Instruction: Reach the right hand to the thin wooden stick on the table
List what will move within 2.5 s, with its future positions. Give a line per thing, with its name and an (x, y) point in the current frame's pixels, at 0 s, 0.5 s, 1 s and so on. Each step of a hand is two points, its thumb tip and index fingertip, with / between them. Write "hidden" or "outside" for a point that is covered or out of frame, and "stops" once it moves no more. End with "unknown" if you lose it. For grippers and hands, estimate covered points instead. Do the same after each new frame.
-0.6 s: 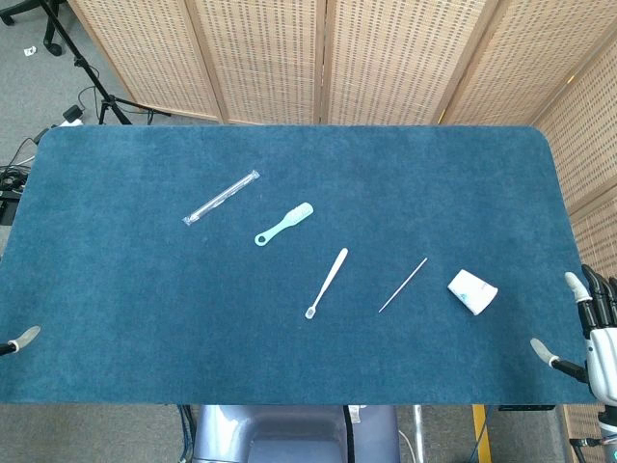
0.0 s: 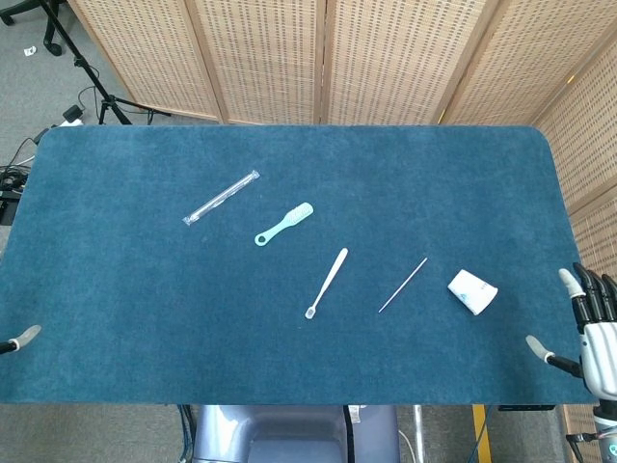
right hand: (528, 338)/(561, 271) (532, 316)/(511, 269) (474, 320)/(440, 284) (441, 322)/(407, 292) (423, 317)/(392, 288) (420, 315)/(391, 287)

